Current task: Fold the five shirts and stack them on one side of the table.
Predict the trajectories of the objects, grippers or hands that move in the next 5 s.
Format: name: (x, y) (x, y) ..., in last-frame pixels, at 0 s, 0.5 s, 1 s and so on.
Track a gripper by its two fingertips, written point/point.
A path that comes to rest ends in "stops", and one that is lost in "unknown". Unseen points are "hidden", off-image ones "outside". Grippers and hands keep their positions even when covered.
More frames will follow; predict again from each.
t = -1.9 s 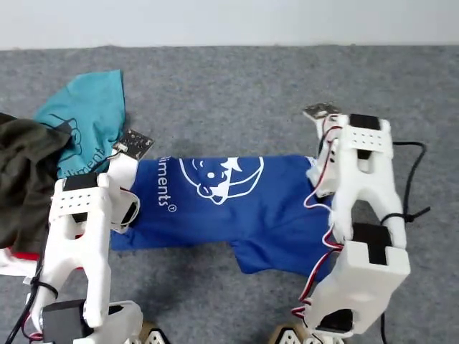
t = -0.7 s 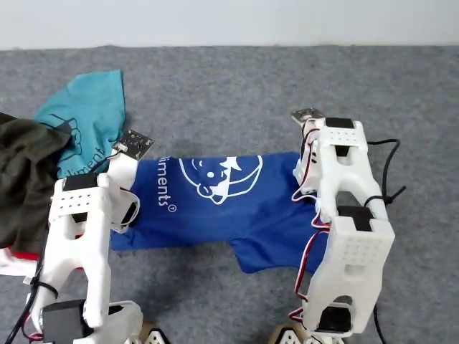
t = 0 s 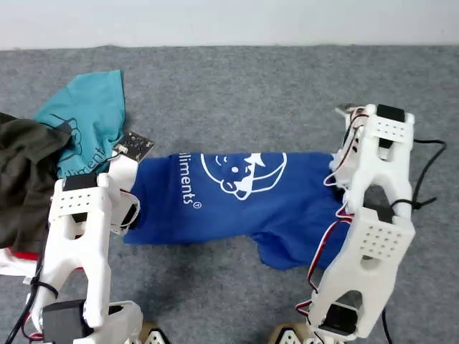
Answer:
left gripper: (119, 224)/(127, 226) (131, 218)/(143, 221) (135, 215)/(150, 218) (136, 213)/(151, 215) (143, 211)/(159, 212) (131, 212)/(144, 213) (117, 205)/(130, 206) (105, 188)/(119, 191) (139, 200)/(154, 205) (155, 205)/(171, 211) (149, 204)/(164, 209)
right gripper: (336, 195)/(342, 192) (336, 188)/(343, 185) (337, 184)/(344, 181) (339, 184)/(345, 181) (339, 184)/(345, 181) (339, 184)/(345, 181) (339, 184)/(345, 181) (339, 191)/(347, 187) (331, 231)/(343, 224) (320, 262)/(334, 252) (312, 269)/(324, 259)

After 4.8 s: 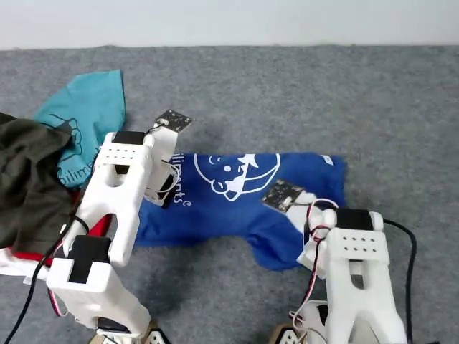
left gripper: (149, 204)/(164, 209) (149, 205)/(164, 211) (149, 207)/(164, 212) (148, 207)/(164, 213) (148, 207)/(164, 213) (148, 207)/(164, 213) (148, 207)/(164, 213) (148, 208)/(164, 214) (148, 210)/(164, 216) stops
right gripper: (313, 269)/(326, 258) (312, 269)/(321, 261) (311, 269)/(316, 264) (302, 250)/(306, 246) (292, 227)/(296, 223) (288, 205)/(293, 200) (287, 200)/(293, 195) (286, 207)/(293, 201) (282, 210)/(292, 202) (280, 215)/(290, 206) (272, 225)/(283, 216)

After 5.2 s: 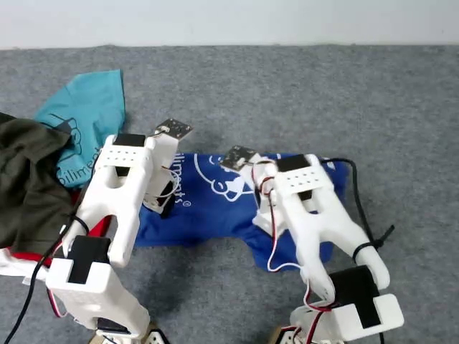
right gripper: (266, 231)/(278, 221) (273, 227)/(283, 219) (274, 227)/(281, 221) (275, 227)/(281, 221) (275, 226)/(281, 221) (273, 219)/(278, 214) (288, 201)/(293, 196) (292, 188)/(298, 183) (292, 179)/(300, 173) (299, 194)/(310, 185) (315, 203)/(327, 195)

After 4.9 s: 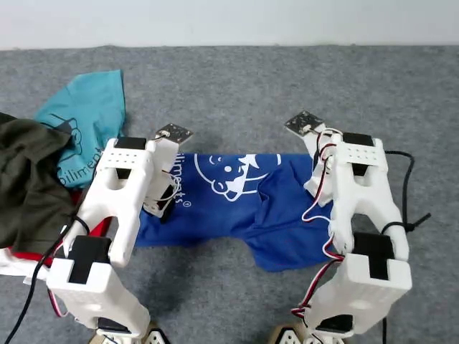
blue printed T-shirt: (240, 204) (240, 204) (240, 204) (240, 204) (240, 204) (240, 206) (244, 210) (245, 211) (245, 212) stops
right gripper: (314, 202)/(326, 193) (320, 208)/(332, 199) (322, 211)/(334, 202) (312, 203)/(325, 195) (303, 196)/(315, 188) (302, 202)/(311, 196) (314, 209)/(321, 204) (317, 202)/(323, 198) (319, 195)/(325, 191) (322, 190)/(327, 186) (324, 185)/(330, 181)

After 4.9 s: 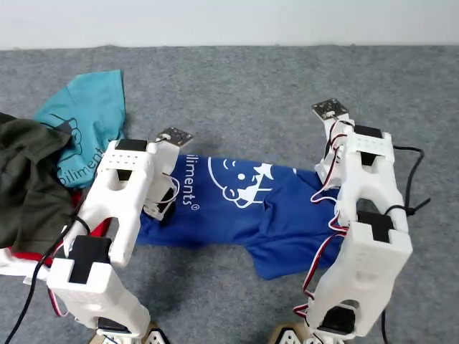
blue printed T-shirt: (247, 211) (252, 204) stops
left gripper: (149, 219)/(164, 226) (149, 219)/(164, 226) (149, 219)/(164, 226) (149, 219)/(164, 226) (149, 222)/(164, 230) (149, 220)/(164, 227) (147, 212)/(163, 218) (139, 200)/(154, 204) (135, 195)/(150, 199) stops
right gripper: (323, 188)/(329, 185) (325, 170)/(331, 166) (328, 163)/(338, 158) (327, 180)/(340, 174) (319, 189)/(332, 182) (313, 189)/(326, 182) (313, 189)/(326, 182) (320, 181)/(333, 174) (314, 177)/(325, 168) (300, 176)/(308, 165) (292, 171)/(298, 163)

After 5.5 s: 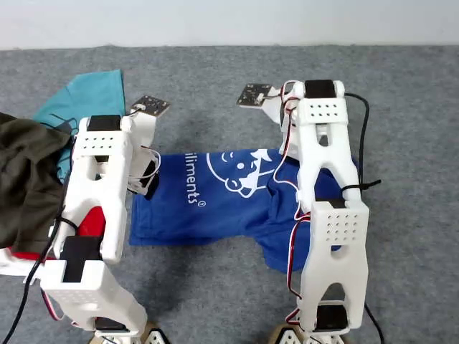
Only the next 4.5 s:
right gripper: (291, 163)/(296, 157) (290, 165)/(297, 156) (287, 170)/(294, 161) (286, 170)/(293, 161) (285, 167)/(292, 159) (283, 167)/(291, 159) (282, 170)/(288, 164) (284, 176)/(289, 171) (287, 183)/(293, 178) (291, 189)/(298, 182)

